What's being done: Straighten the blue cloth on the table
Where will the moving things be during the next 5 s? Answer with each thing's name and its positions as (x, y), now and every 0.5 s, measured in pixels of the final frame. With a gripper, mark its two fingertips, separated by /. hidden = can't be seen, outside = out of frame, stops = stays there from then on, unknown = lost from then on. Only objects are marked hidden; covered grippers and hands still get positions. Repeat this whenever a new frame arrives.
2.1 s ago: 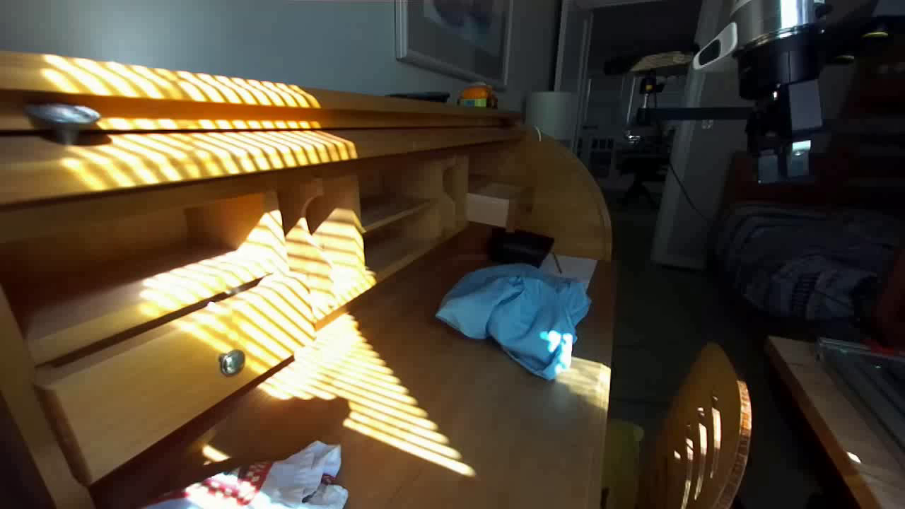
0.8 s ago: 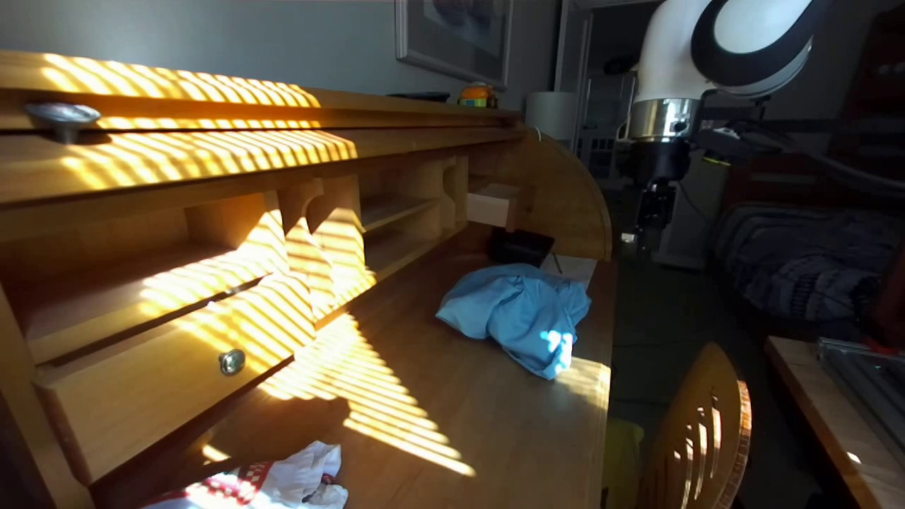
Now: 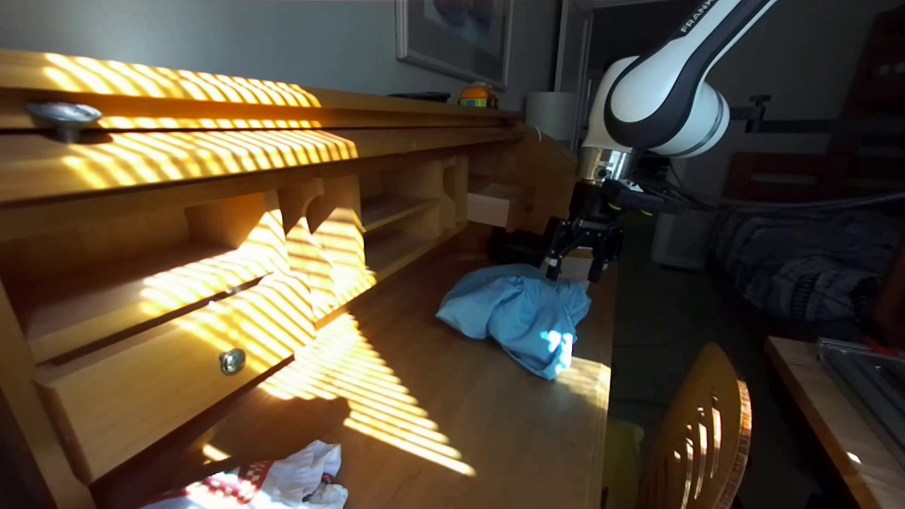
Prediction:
blue cloth: (518, 312) (517, 313) (516, 313) (516, 304) (514, 275) (504, 285) (479, 305) (473, 344) (474, 383) stops
gripper: (592, 281)/(553, 280) (566, 298)/(546, 298) (541, 304)/(540, 304) (526, 271)/(526, 271) (512, 189)/(512, 189) (507, 162)/(507, 162) (469, 168)/(470, 169) (455, 247)/(455, 248) (472, 328)/(473, 329) (486, 313)/(488, 328) (544, 239)/(537, 238)

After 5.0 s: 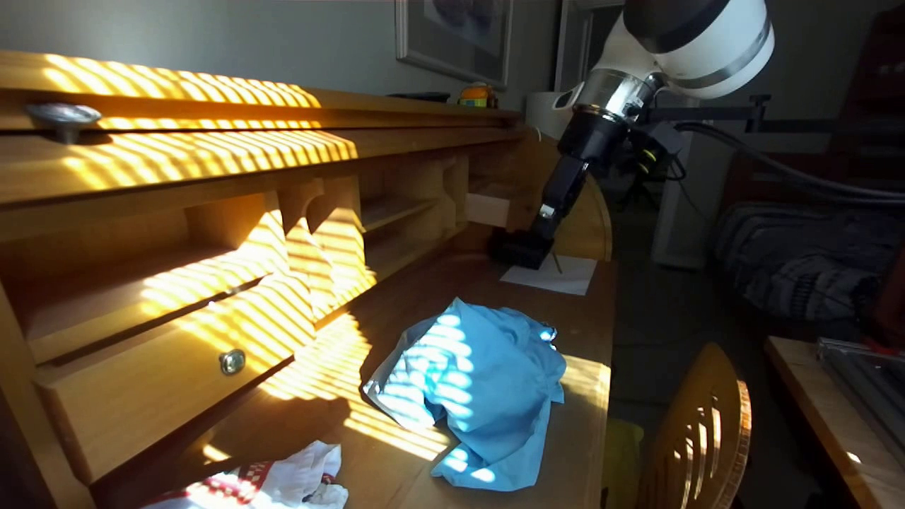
blue cloth: (472, 387) (472, 387) (472, 387) (472, 387) (472, 387) (472, 387) (475, 384) (483, 377) (491, 369) (521, 309) (527, 291)
gripper: (544, 239)/(537, 238) (582, 238)/(562, 227) (584, 283)/(554, 266) (577, 310)/(543, 295) (568, 327)/(534, 314) (544, 336)/(518, 323) (524, 326)/(517, 322) (510, 315)/(510, 315) (533, 263)/(533, 263) (551, 204)/(551, 204) (543, 190)/(543, 190)

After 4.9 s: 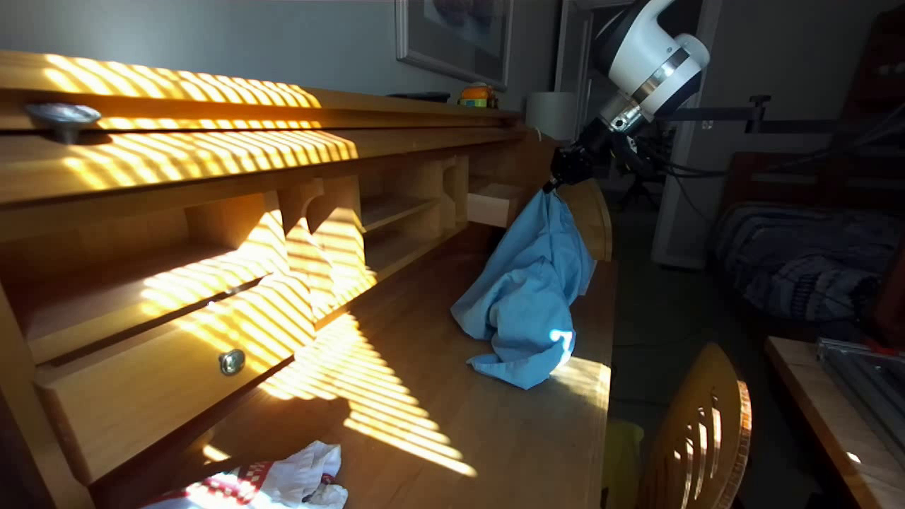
blue cloth: (529, 291) (524, 289) (511, 271) (497, 254) (481, 252) (463, 253) (445, 254) (451, 241) (439, 243) (429, 285) (443, 327)
gripper: (548, 191)/(547, 190) (527, 184)/(526, 184) (497, 139)/(497, 139) (473, 79)/(473, 79) (446, 25)/(445, 24) outside outside outside outside outside (490, 66)/(490, 65)

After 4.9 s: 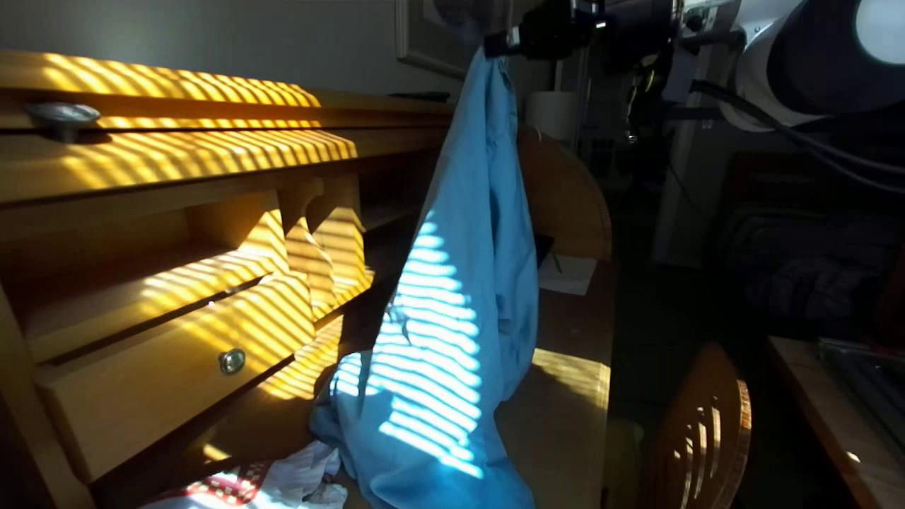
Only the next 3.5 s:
blue cloth: (443, 324) (448, 344) (453, 365) (451, 385) (450, 396) stops
gripper: (483, 46)/(483, 45) (517, 120)/(517, 120) (531, 156)/(531, 157) (548, 203)/(548, 204) (542, 242)/(542, 242) (534, 251)/(530, 254) (543, 235)/(528, 244) (577, 216)/(552, 214)

